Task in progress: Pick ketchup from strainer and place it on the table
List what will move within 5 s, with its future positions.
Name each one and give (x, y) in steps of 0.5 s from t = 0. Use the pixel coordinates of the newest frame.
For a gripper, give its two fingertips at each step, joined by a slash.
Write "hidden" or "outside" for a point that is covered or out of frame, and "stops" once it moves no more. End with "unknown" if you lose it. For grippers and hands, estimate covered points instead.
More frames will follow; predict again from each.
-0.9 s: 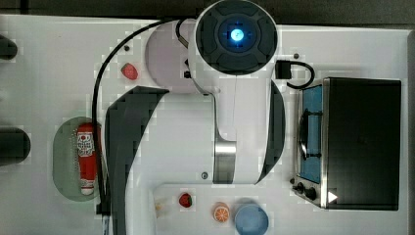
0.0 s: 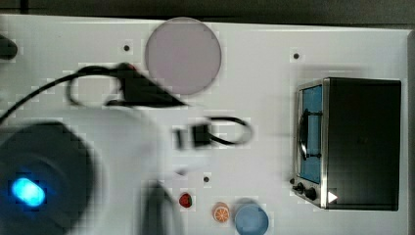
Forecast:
red ketchup bottle: hidden (89, 156) (89, 156) (89, 156) (89, 156) (93, 155) (96, 155) (91, 153) (70, 151) hidden hidden
gripper: (175, 145)/(132, 116) (97, 149)/(56, 139) (54, 168)/(14, 168) (74, 155)/(39, 157) (89, 155)/(58, 156) (100, 155)/(72, 155) (99, 152)/(80, 152) (97, 156)/(78, 154) (72, 153)/(49, 149) (105, 136)/(81, 133) (177, 107)/(152, 104)

